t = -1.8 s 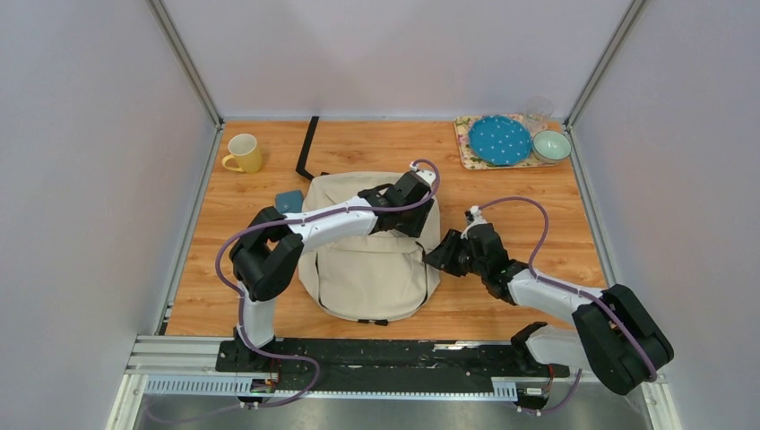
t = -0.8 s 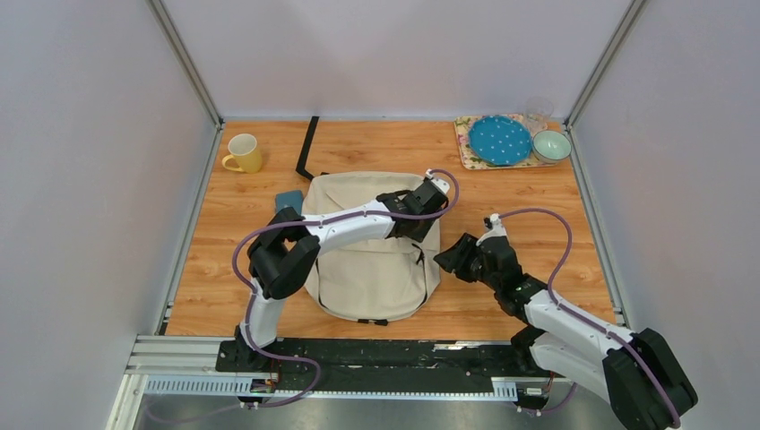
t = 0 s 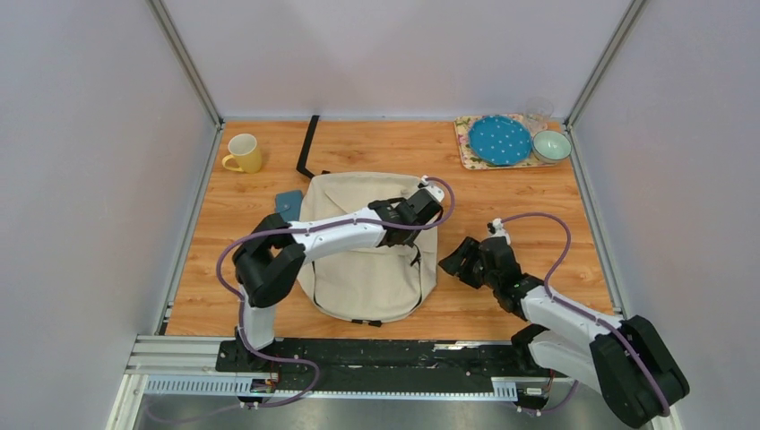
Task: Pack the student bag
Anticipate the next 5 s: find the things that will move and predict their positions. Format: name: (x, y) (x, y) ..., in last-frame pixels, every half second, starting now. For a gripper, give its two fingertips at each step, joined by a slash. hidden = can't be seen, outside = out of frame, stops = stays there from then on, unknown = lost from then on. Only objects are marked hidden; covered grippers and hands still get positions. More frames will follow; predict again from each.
cream canvas backpack: (368, 247) (367, 247) (367, 247) (367, 247) (366, 247) (370, 247) (376, 247) (383, 247) stops
robot's left gripper: (402, 230)/(402, 230) (393, 230)/(393, 230) (379, 231)/(379, 231) (379, 231)/(379, 231) (377, 230)/(377, 230) (320, 232)/(320, 232) (300, 234)/(325, 239) (268, 228)/(293, 221) (275, 222)/(296, 213) (288, 215)/(288, 215) (284, 218)/(284, 218)
robot's right gripper: (440, 262)/(453, 269) (421, 235)/(436, 245) (422, 221)/(435, 227) (407, 237)/(416, 240) (405, 238)/(405, 239) (428, 232)/(429, 232) (434, 227)/(448, 231) (434, 226)/(449, 230) (438, 235)/(453, 239) stops

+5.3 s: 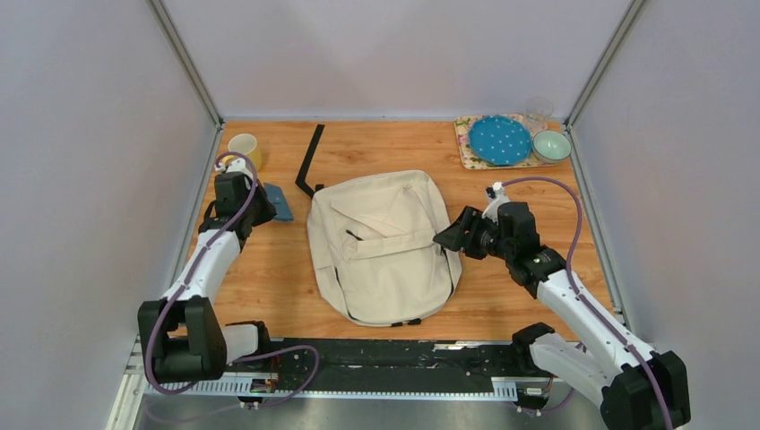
blue wallet: (275, 202) (299, 195) (348, 201) (376, 219) (379, 220) (381, 220) (383, 220) (413, 217) (452, 220) (461, 224) (468, 228)
robot's left gripper: (273, 208)/(273, 208) (294, 201)/(294, 201) (338, 208)/(338, 208) (362, 225)/(362, 225) (364, 228)/(364, 228) (364, 225)/(364, 225) (363, 227)/(364, 227) (353, 226)/(364, 229) (367, 224)/(383, 231) (363, 224)/(387, 228) (363, 222)/(390, 225)
robot's right gripper: (435, 237)/(449, 242) (426, 230)/(439, 236) (401, 222)/(412, 228) (388, 213)/(396, 219) (385, 214)/(389, 219) (385, 219)/(386, 221) (387, 222)/(387, 222) (410, 221)/(410, 221) (454, 224)/(454, 225) (463, 232)/(464, 232) (469, 234)/(470, 234)

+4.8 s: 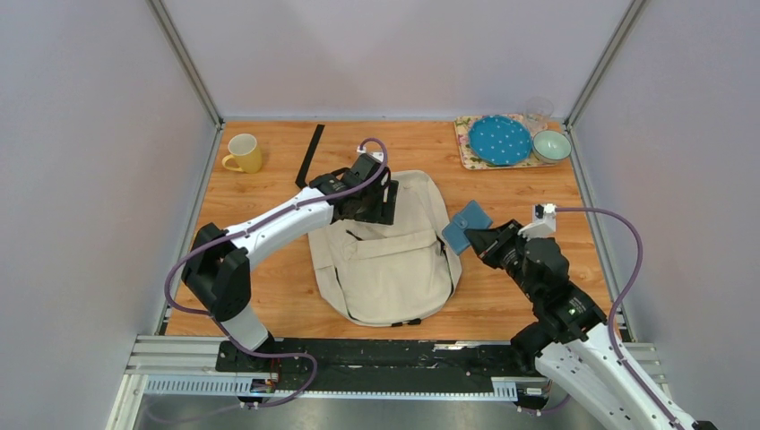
blue wallet: (467, 227) (469, 229) (473, 228) (462, 233) (452, 237) (424, 246) (397, 255) (392, 258) (392, 258) (392, 251) (402, 248)
robot's left gripper: (366, 216)/(392, 219) (368, 228)/(396, 229) (369, 230)/(397, 229) (380, 228)/(380, 228) (380, 225)/(380, 225) (380, 217)/(380, 217) stops
robot's right gripper: (467, 232)/(468, 232) (470, 234)/(470, 235) (473, 233)/(473, 234) (474, 233)/(474, 233) (453, 242)/(454, 242) (421, 245)/(421, 245) (400, 256)/(400, 256) (397, 257)/(397, 257) (397, 258)/(397, 259) (395, 247)/(395, 247) (408, 244)/(408, 244)

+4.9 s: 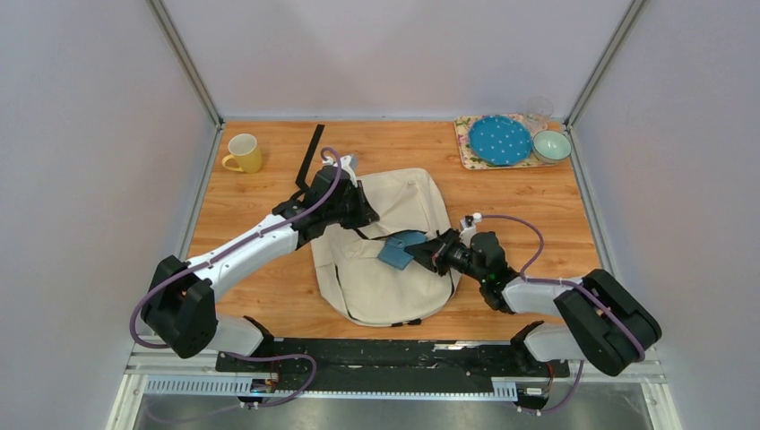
blue wallet: (401, 249) (405, 238) (404, 231) (407, 228) hidden hidden hidden hidden hidden hidden hidden
robot's left gripper: (379, 217)/(379, 217) (382, 218)/(382, 218) (382, 215)/(382, 215) (388, 216)/(388, 216) (384, 217)/(384, 217) (382, 220)/(382, 220) (381, 221)/(381, 221) (378, 224)/(379, 224) (379, 234)/(385, 232) (362, 231)/(381, 230) (324, 265)/(348, 260)
robot's right gripper: (406, 247)/(406, 247) (408, 233)/(408, 234) (402, 221)/(402, 221) (410, 215)/(410, 215) (401, 216)/(408, 226) (412, 235)/(413, 235) (396, 221)/(396, 221) (401, 224)/(407, 229) (438, 234)/(450, 240) (427, 224)/(444, 229) (419, 230)/(435, 233)

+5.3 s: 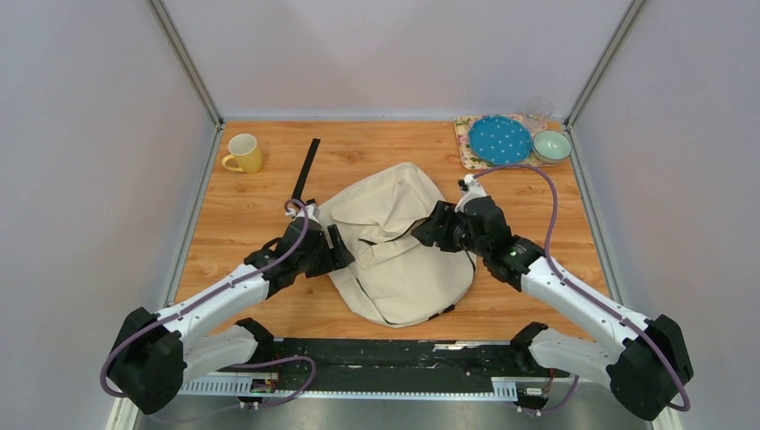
robot's left gripper: (331, 265)/(353, 258) (341, 260)/(358, 252) (347, 257)/(347, 257) (344, 254)/(344, 254) (342, 249)/(342, 249) (344, 243)/(344, 243) (338, 244)/(351, 239) (339, 259)/(355, 249) (348, 250)/(359, 243) (363, 248)/(363, 248) (362, 248)/(362, 248)
robot's right gripper: (413, 232)/(429, 234) (405, 240)/(421, 241) (398, 246)/(414, 246) (380, 247)/(396, 243) (362, 246)/(376, 237) (364, 242)/(376, 233) (371, 237)/(371, 237) (370, 238)/(370, 238) (369, 242)/(369, 242) (375, 245)/(375, 245) (376, 242)/(377, 241)

